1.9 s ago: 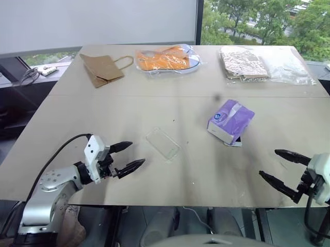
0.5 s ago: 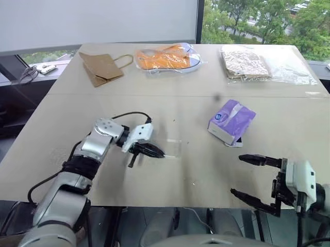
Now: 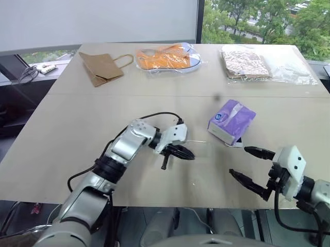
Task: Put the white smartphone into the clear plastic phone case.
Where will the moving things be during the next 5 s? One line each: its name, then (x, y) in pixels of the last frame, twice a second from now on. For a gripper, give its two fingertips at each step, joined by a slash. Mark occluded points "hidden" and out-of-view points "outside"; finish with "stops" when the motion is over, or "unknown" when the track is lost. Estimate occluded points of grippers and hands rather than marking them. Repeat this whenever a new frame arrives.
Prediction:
white smartphone: (232, 132) (234, 132) (232, 132) (234, 132) (231, 131) (234, 131) (229, 130) (228, 130) (236, 131) (216, 142) (207, 147)
purple tissue pack: (232, 121) (233, 121) (232, 121) (233, 121) (220, 101) (160, 94) (141, 96) (143, 97) (144, 97) (142, 97) (141, 96)
left gripper: (195, 158)/(194, 156) (202, 156)/(201, 153) (201, 157)/(199, 136) (223, 124)/(211, 113) (207, 106)/(202, 101) (152, 99)/(150, 96) (152, 112)/(140, 101) (161, 151)/(157, 127) (165, 164)/(163, 138) (167, 168)/(163, 145) (169, 169)/(164, 147)
right gripper: (229, 170)/(244, 148) (232, 164)/(248, 144) (232, 150)/(251, 137) (227, 165)/(244, 143) (229, 162)/(249, 141) (224, 150)/(243, 132) (220, 139)/(239, 131) (221, 137)/(237, 130) (231, 140)/(246, 131) (218, 153)/(224, 136) (214, 157)/(212, 137)

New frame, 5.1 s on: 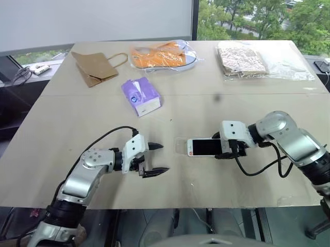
white smartphone: (207, 147) (207, 146) (203, 144) (202, 144) (202, 144) (203, 145) (204, 145) (204, 146) (204, 147) (202, 148) (199, 150)
purple tissue pack: (141, 96) (143, 96) (142, 96) (142, 96) (141, 96) (142, 97) (144, 98) (145, 101) (147, 103) (146, 106) (145, 110)
left gripper: (170, 168)/(164, 147) (172, 168)/(165, 146) (175, 167)/(168, 146) (173, 162)/(167, 143) (170, 156)/(164, 140) (172, 150)/(169, 143) (176, 148)/(175, 146) (177, 151)/(176, 149) (178, 155)/(177, 153) (178, 157)/(178, 155) (179, 158)/(178, 156)
right gripper: (214, 157)/(212, 137) (214, 155)/(213, 136) (210, 153)/(210, 134) (209, 148)/(209, 136) (206, 143)/(208, 138) (197, 142)/(198, 139) (191, 144)/(191, 141) (189, 145)/(190, 142) (189, 146)/(190, 143) (187, 147)/(188, 144) (184, 148)/(185, 145)

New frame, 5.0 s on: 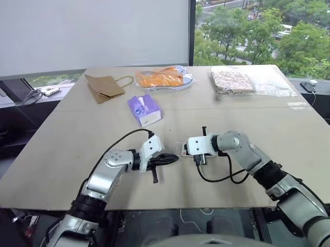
clear plastic phone case: (191, 149) (193, 151) (193, 152) (194, 150) (195, 149) (195, 148) (195, 148) (191, 148) (188, 153) (189, 155) (192, 156)
white smartphone: (199, 150) (201, 152) (201, 152) (202, 151) (202, 149) (202, 145) (202, 145) (200, 147) (197, 154) (197, 156) (200, 157)
purple tissue pack: (145, 110) (144, 107) (139, 103) (138, 100) (138, 99) (139, 99) (138, 99) (135, 99) (135, 99) (135, 100) (137, 100)
left gripper: (179, 158)/(178, 156) (169, 150)/(167, 145) (169, 152)/(166, 144) (172, 151)/(170, 148) (177, 151)/(176, 149) (182, 154)/(181, 152) (181, 147)/(180, 144) (170, 149)/(169, 147) (168, 149)/(167, 147) (169, 152)/(168, 150) (172, 154)/(171, 152)
right gripper: (184, 148)/(185, 145) (184, 146)/(185, 144) (185, 148)/(186, 146) (189, 153)/(190, 151) (191, 153)/(192, 151) (194, 156)/(195, 154) (185, 149)/(185, 146) (195, 135)/(196, 133) (192, 141)/(192, 139) (192, 139)/(193, 137) (191, 148)/(192, 146)

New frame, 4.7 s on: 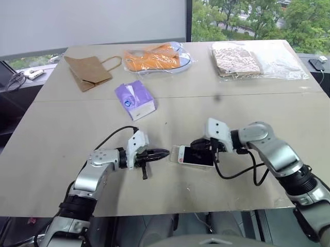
clear plastic phone case: (190, 156) (194, 157) (197, 157) (199, 158) (201, 158) (201, 158) (201, 159) (200, 160) stops
white smartphone: (199, 156) (201, 157) (204, 157) (205, 157) (204, 157) (202, 157) (202, 158) (202, 159) (202, 159) (202, 159) (208, 160)
purple tissue pack: (135, 100) (139, 101) (143, 101) (145, 101) (146, 100) (146, 100) (146, 100) (146, 99) (145, 99) stops
left gripper: (170, 153)/(169, 151) (174, 154)/(173, 152) (178, 155)/(177, 153) (183, 158)/(182, 155) (183, 156)/(182, 154) (183, 154)/(181, 152) (181, 155)/(180, 153) (179, 156)/(178, 154) (179, 156)/(178, 154) stops
right gripper: (190, 146)/(191, 144) (192, 150)/(192, 147) (193, 154)/(193, 151) (199, 156)/(200, 152) (212, 158)/(214, 150) (222, 160)/(224, 148) (222, 160)/(224, 148) (222, 161)/(224, 148) (216, 161)/(219, 145) (206, 168)/(208, 149) (208, 172)/(209, 150)

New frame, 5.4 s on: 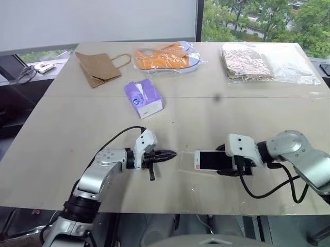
clear plastic phone case: (199, 162) (199, 164) (200, 167) (203, 158) (207, 148) (207, 152) stops
white smartphone: (216, 161) (219, 162) (222, 165) (222, 151) (222, 134) (222, 140) (225, 151) (223, 151) (221, 149) stops
left gripper: (177, 154)/(176, 152) (181, 156)/(180, 154) (184, 157)/(183, 155) (187, 150)/(186, 148) (191, 141)/(190, 139) (191, 144)/(190, 142) (191, 148)/(190, 146) stops
right gripper: (217, 172)/(216, 149) (222, 173)/(219, 150) (227, 176)/(222, 153) (225, 161)/(222, 140) (222, 144)/(222, 123) (223, 150)/(223, 130) (228, 161)/(225, 140) (226, 161)/(223, 140) (224, 159)/(220, 137) (223, 159)/(219, 134) (214, 141)/(212, 131)

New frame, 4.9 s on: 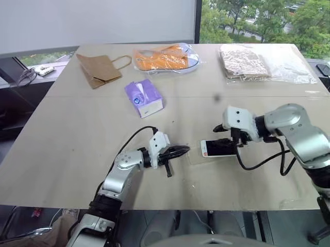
purple tissue pack: (144, 98) (143, 98) (143, 98) (142, 98) (142, 98) (142, 98) (144, 99) (146, 101) (149, 102) (147, 102) (146, 101)
left gripper: (190, 149)/(189, 147) (190, 149)/(189, 147) (189, 149)/(188, 147) (188, 149)/(187, 147) (187, 149)/(186, 147) (187, 149)/(186, 147) (187, 149)/(186, 147) (188, 149)/(187, 147) (188, 149)/(187, 147) (202, 140)/(201, 138) (186, 148)/(185, 146)
right gripper: (216, 143)/(213, 131) (207, 136)/(208, 133) (209, 139)/(209, 137) (223, 164)/(224, 161) (219, 157)/(219, 155) (210, 149)/(211, 146) (204, 147)/(204, 144) (204, 148)/(204, 146) (204, 150)/(204, 147) (203, 151)/(203, 148) (203, 156)/(204, 153)

